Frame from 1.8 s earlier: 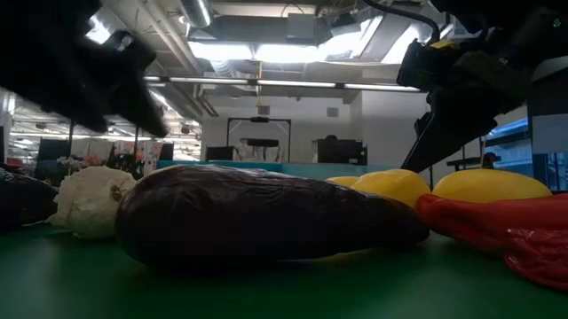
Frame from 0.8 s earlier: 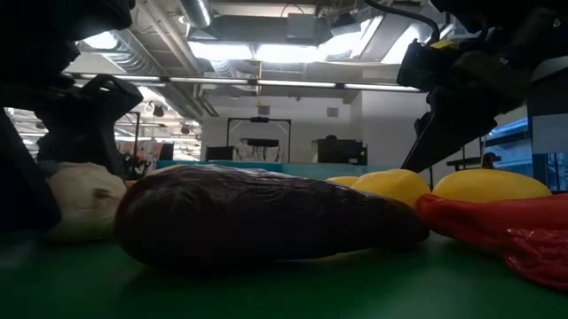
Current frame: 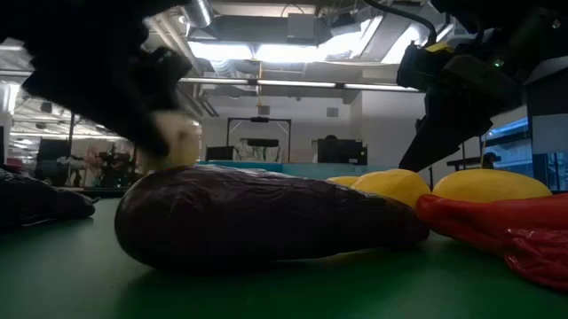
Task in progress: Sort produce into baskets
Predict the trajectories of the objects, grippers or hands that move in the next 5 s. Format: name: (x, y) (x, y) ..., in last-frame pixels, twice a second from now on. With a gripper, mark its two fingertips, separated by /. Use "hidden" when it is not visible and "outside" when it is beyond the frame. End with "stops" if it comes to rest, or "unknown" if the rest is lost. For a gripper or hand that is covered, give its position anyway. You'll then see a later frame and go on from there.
white garlic bulb: (167, 144) (205, 96) (229, 88) (233, 120) hidden hidden hidden hidden hidden hidden hidden
robot's left gripper: (190, 149)/(165, 153) (237, 48)/(240, 44) (242, 83)/(250, 83) (240, 145)/(250, 146) (269, 112)/(276, 109) (315, 56)/(314, 37) (321, 105)/(322, 91) (322, 96)/(323, 80) (322, 96)/(323, 80) (341, 88)/(332, 79) (404, 127)/(403, 133)
robot's right gripper: (401, 152)/(401, 163) (391, 150)/(394, 156) (378, 139)/(385, 146) (378, 139)/(385, 146) (381, 142)/(387, 148) (427, 169)/(438, 170) (501, 191)/(518, 193) (466, 212)/(482, 213) (382, 159)/(390, 173) (435, 89)/(430, 118) (471, 80)/(462, 114)

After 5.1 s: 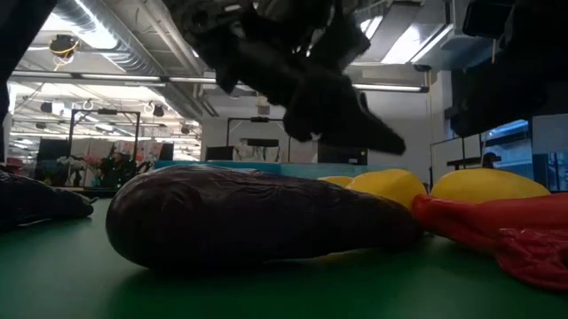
tan root vegetable: hidden hidden hidden hidden hidden hidden hidden hidden hidden (379, 114) (299, 120)
robot's left gripper: (403, 142)/(404, 148) (361, 192)/(352, 208) (356, 156)/(349, 164) (392, 150)/(386, 155) (399, 171)/(392, 181) (399, 189)/(390, 202) (400, 188)/(390, 195) (398, 210)/(390, 219) (400, 208)/(395, 213) (371, 121)/(368, 116) (288, 112)/(294, 114)
robot's right gripper: (472, 83)/(464, 117) (474, 86)/(466, 119) (476, 90)/(467, 121) (476, 90)/(467, 121) (474, 90)/(466, 121) (475, 92)/(467, 122) (475, 92)/(466, 122) (475, 92)/(466, 122) (475, 93)/(467, 122) stops

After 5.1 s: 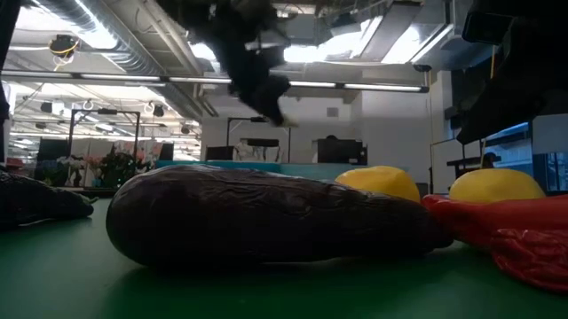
tan root vegetable: (283, 121) (240, 148) hidden hidden hidden hidden hidden hidden hidden hidden hidden
robot's left gripper: (274, 120)/(281, 123) (233, 154)/(242, 157) (242, 154)/(249, 158) (247, 155)/(252, 158) (237, 161)/(241, 165) (242, 158)/(248, 161) (249, 146)/(259, 150) (287, 104)/(300, 87) (350, 84)/(365, 62) (402, 137)/(426, 132) (398, 171)/(421, 171)

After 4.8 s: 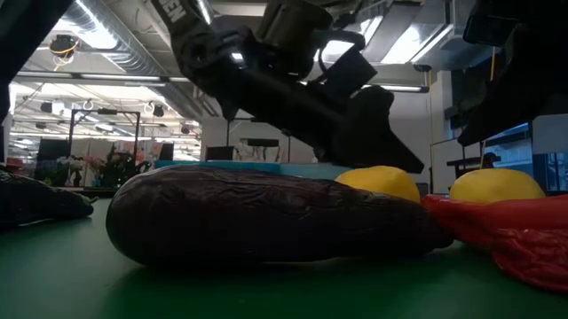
small pale vegetable: hidden hidden hidden hidden hidden hidden (376, 103) (307, 81) hidden hidden hidden
robot's left gripper: (398, 169)/(422, 168) (396, 178)/(417, 180) (412, 150)/(435, 155) (409, 185)/(438, 193) (393, 206)/(418, 214) (400, 206)/(415, 211) (393, 155)/(407, 155) (307, 63)/(314, 60) (256, 126)/(262, 126) (245, 150)/(253, 150) (254, 119)/(256, 107)
robot's right gripper: (477, 103)/(468, 126) (478, 104)/(468, 127) (477, 103)/(468, 127) (479, 111)/(469, 133) (486, 116)/(474, 137) (486, 116)/(474, 137) (486, 116)/(474, 137) (484, 115)/(472, 136) (484, 115)/(473, 137) (476, 112)/(467, 133) (476, 114)/(468, 134)

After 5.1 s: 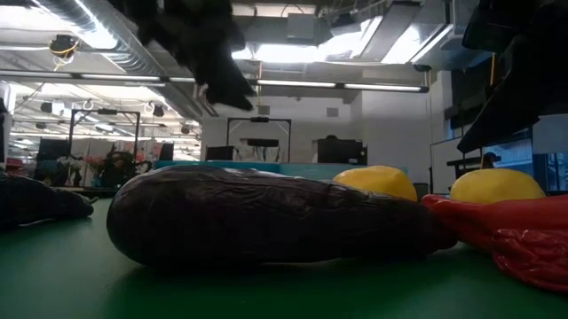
small round vegetable: hidden hidden hidden hidden hidden hidden hidden (156, 115) (214, 76) (260, 78) (292, 127)
robot's left gripper: (252, 110)/(252, 95) (191, 104)/(180, 84) (126, 142)/(121, 128) (102, 187)/(102, 185) (79, 212)/(73, 218) (78, 216)/(75, 219) (74, 215)/(74, 214) (140, 143)/(144, 136) (224, 71)/(228, 64) (282, 74)/(286, 69) (302, 127)/(308, 123)
robot's right gripper: (477, 114)/(468, 134) (476, 114)/(467, 134) (472, 111)/(465, 132) (474, 111)/(466, 132) (473, 111)/(466, 133) (474, 112)/(467, 133) (474, 113)/(467, 134) (467, 111)/(461, 130) (464, 111)/(459, 129) stops

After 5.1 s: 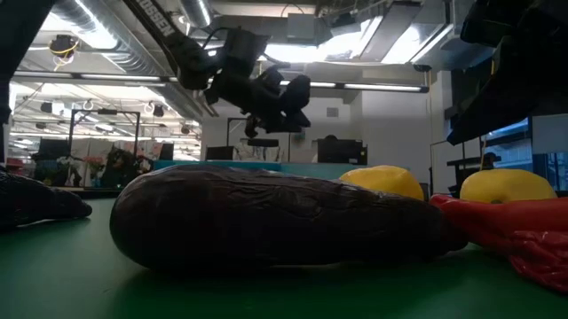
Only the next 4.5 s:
robot's left gripper: (303, 129)/(311, 125) (331, 115)/(337, 102) (356, 73)/(347, 50) (316, 100)/(306, 66) (176, 110)/(189, 98) (169, 116)/(195, 98) (145, 165)/(178, 151) (142, 187)/(175, 179) (146, 191)/(179, 184) (135, 197)/(179, 188)

